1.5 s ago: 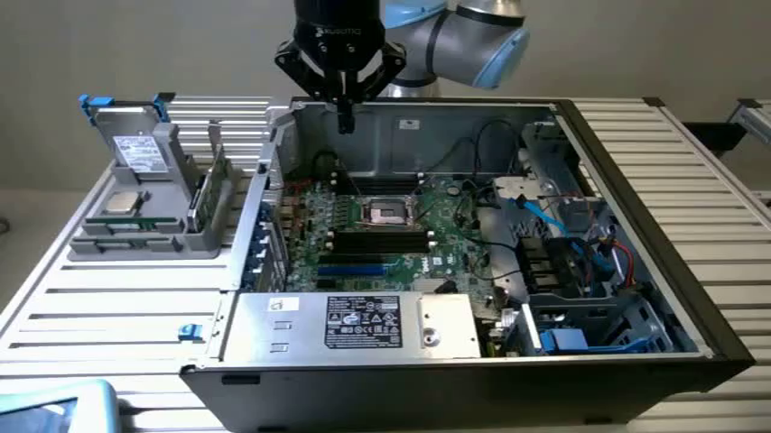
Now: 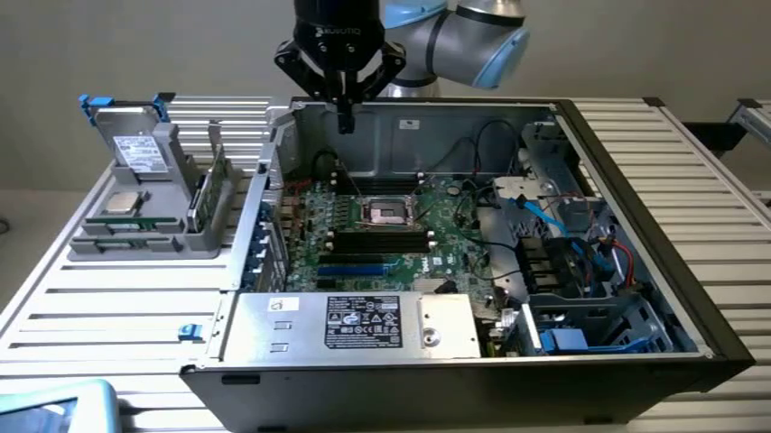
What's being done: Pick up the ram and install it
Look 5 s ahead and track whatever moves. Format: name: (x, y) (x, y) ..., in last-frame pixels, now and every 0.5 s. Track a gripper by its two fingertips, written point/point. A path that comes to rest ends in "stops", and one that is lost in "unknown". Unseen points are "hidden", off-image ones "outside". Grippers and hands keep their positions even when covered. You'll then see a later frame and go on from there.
gripper: (348, 128)/(347, 128) (335, 128)/(334, 128) (315, 128)/(314, 128) (295, 128)/(294, 128) (275, 128)/(274, 128) (255, 128)/(254, 128) (240, 128)/(239, 128) (224, 128)/(223, 128) (205, 129)/(204, 129) (185, 129)/(184, 129) (165, 130)/(164, 130)

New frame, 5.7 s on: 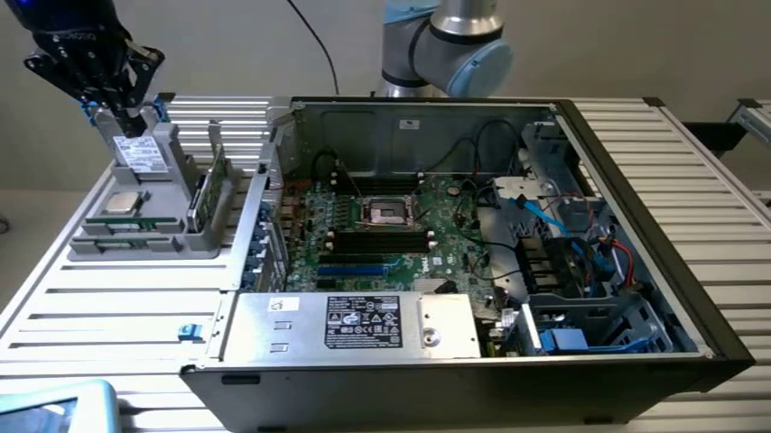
gripper: (140, 132)/(139, 132) (123, 134)/(122, 134) (107, 136)/(107, 136) (93, 139)/(92, 139) stops

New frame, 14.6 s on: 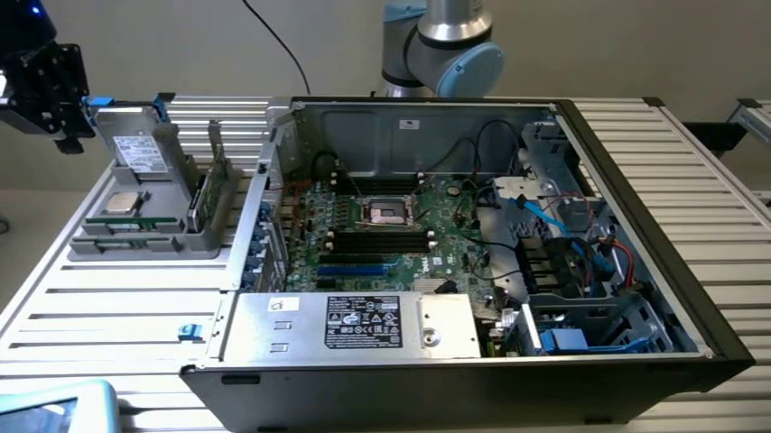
gripper: (85, 137)/(74, 151) (87, 140)/(76, 154) (88, 143)/(77, 156) (87, 147)/(76, 161) (88, 152)/(77, 166) (91, 158)/(80, 172) (94, 164)/(84, 178) (97, 170)/(87, 184) (100, 175)/(90, 190) (103, 181)/(94, 195) (108, 188)/(98, 203)

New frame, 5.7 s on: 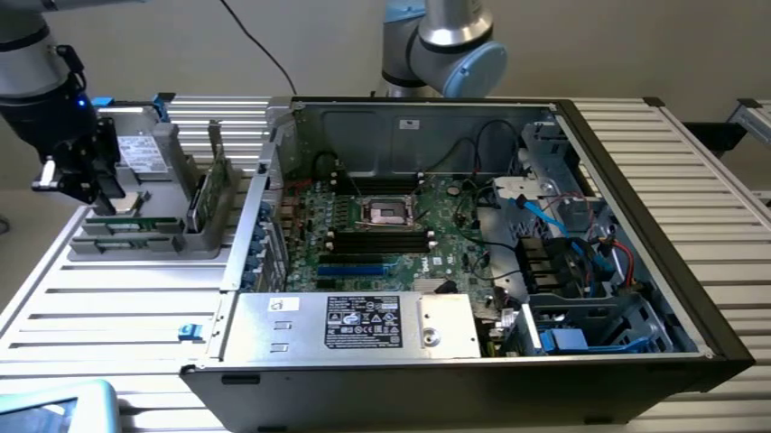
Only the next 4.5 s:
gripper: (116, 198)/(108, 213) (122, 204)/(114, 219) (127, 209)/(119, 224) (130, 213)/(122, 228) (132, 218)/(124, 233) (134, 222)/(127, 237) (136, 226)/(129, 241) (138, 231)/(131, 246) (139, 233)/(132, 248) (138, 237)/(134, 247)

